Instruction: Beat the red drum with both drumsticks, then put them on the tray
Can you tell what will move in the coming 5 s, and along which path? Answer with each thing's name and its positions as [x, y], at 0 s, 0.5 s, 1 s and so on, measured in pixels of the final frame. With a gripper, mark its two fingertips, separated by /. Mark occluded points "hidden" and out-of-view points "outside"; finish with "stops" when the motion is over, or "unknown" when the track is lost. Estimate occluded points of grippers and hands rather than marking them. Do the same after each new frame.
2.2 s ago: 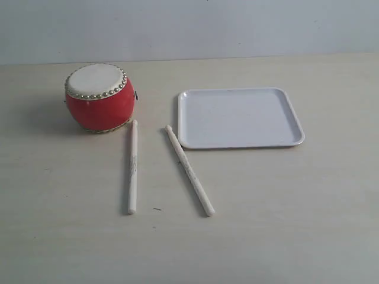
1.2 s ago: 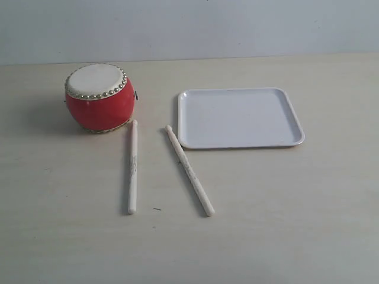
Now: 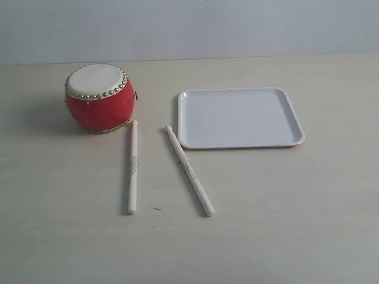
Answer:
robot's left gripper: outside outside outside outside outside outside [79, 83]/[79, 83] [139, 143]/[140, 143] [122, 150]/[148, 151] [127, 166]/[152, 166] [133, 170]/[158, 168]

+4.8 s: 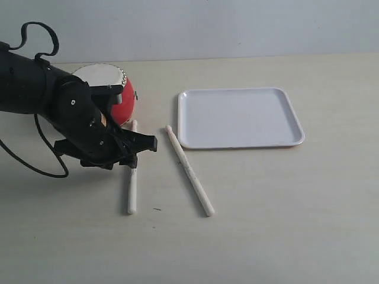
white wooden drumstick: [133, 167] [133, 167] [133, 167] [127, 168] [123, 123] [121, 66] [57, 70] [46, 94] [55, 100] [55, 97] [56, 93]
robot's left gripper: [130, 169]/[155, 168] [139, 163]/[164, 161] [145, 169]/[169, 168] [144, 167]/[154, 168] [141, 137]/[151, 139] [147, 45]/[160, 47] [64, 17]/[78, 21] [62, 76]/[74, 84] [68, 95]/[79, 103] [68, 86]/[80, 94] [68, 79]/[80, 87]

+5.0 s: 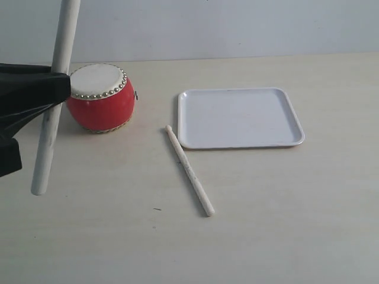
white wooden drumstick: [56, 93] [56, 93] [56, 93] [51, 96] [29, 94] [21, 94] [21, 97] [21, 99] [10, 68] [13, 53] [21, 65]
white wooden drumstick: [189, 171] [189, 171] [189, 171] [189, 171] [189, 171] [189, 171] [190, 171] [189, 170] [181, 129] [182, 75] [178, 63]
robot's left gripper: [68, 79]/[80, 87] [68, 78]/[80, 85] [68, 76]/[80, 84] [67, 85]/[79, 93] [45, 90]/[58, 97] [30, 83]/[43, 88] [30, 90]/[42, 95] [29, 95]/[42, 100] [30, 93]/[43, 98] [3, 62]/[14, 72] [16, 60]/[23, 71]
robot's right gripper: outside [230, 107]/[231, 106] [236, 141]/[237, 140] [188, 151]/[188, 151] [165, 174]/[184, 165] [174, 171]/[192, 160] [181, 176]/[194, 167] [182, 180]/[191, 174] [181, 179]/[188, 174] [194, 62]/[200, 54] [161, 78]/[162, 68]

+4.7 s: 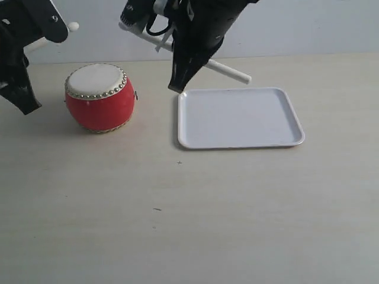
white wooden drumstick: [18, 54] [23, 72] [28, 89] [26, 87] [26, 82] [30, 92] [33, 102] [32, 99] [26, 86] [34, 101] [43, 99]
white wooden drumstick: [185, 53] [173, 70] [161, 86] [161, 85] [159, 80] [158, 74] [158, 67] [158, 77] [157, 99] [154, 81] [158, 80]
robot's left gripper: [24, 55]/[33, 66] [38, 74]/[47, 82] [46, 90]/[55, 97] [39, 92]/[47, 100] [40, 82]/[48, 91] [39, 100]/[46, 108] [34, 83]/[42, 92] [39, 117]/[45, 125] [31, 85]/[39, 94] [40, 121]/[46, 129] [27, 101]/[34, 110]
robot's right gripper: [189, 62]/[194, 53] [156, 73]/[160, 64] [163, 93]/[167, 85] [165, 96]/[169, 88] [163, 88]/[166, 80] [160, 91]/[164, 83] [162, 98]/[165, 90] [159, 86]/[163, 78] [163, 115]/[167, 107] [156, 81]/[161, 73] [156, 104]/[160, 96]

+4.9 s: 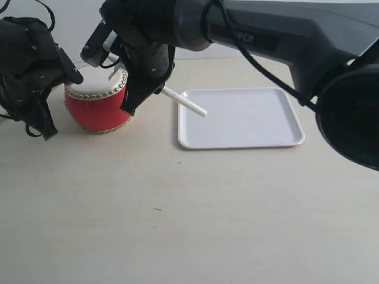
white wooden drumstick: [34, 103] [75, 81] [116, 59] [157, 37] [184, 66] [183, 84] [185, 102] [188, 120] [195, 126] [211, 128] [230, 138]
white wooden drumstick: [153, 83] [179, 67] [206, 51] [232, 35] [224, 60] [220, 74] [218, 95] [217, 117] [221, 122] [222, 124] [221, 125]
white rectangular tray: [239, 118] [239, 118] [239, 118] [239, 118] [239, 118] [239, 118] [233, 124] [226, 131] stops
robot's left gripper: [31, 110]/[37, 118] [21, 92]/[28, 100] [72, 57]/[82, 63] [175, 17]/[186, 19] [210, 72]/[219, 72] [200, 92]/[208, 90] [200, 101]/[208, 100] [208, 120]/[215, 118] [210, 127]/[221, 124] [208, 128]/[228, 123] [220, 55]/[239, 46]
robot's right gripper: [154, 93]/[159, 85] [160, 122]/[164, 115] [156, 57]/[162, 50] [222, 36]/[229, 30] [220, 63]/[227, 58] [216, 86]/[222, 81] [213, 106]/[219, 102] [215, 122]/[220, 118] [218, 130]/[228, 122] [222, 131]/[234, 122] [216, 36]/[230, 30]

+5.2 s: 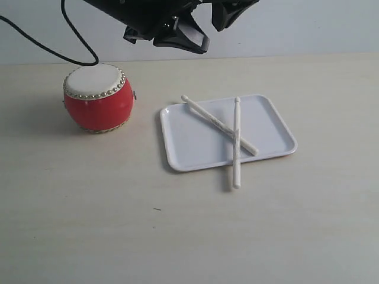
white wooden drumstick: [237, 144] [233, 144] [228, 143] stops
robot's left gripper: [230, 49]/[232, 48] [225, 53]/[225, 53] [205, 72]/[206, 72] outside outside outside outside outside outside outside outside
robot's right gripper: [216, 29]/[223, 27] [220, 35]/[220, 35] [217, 70]/[217, 70] [170, 31]/[170, 31] outside outside outside outside [366, 199]/[366, 199] [351, 211]/[351, 211] [351, 211]/[352, 211]

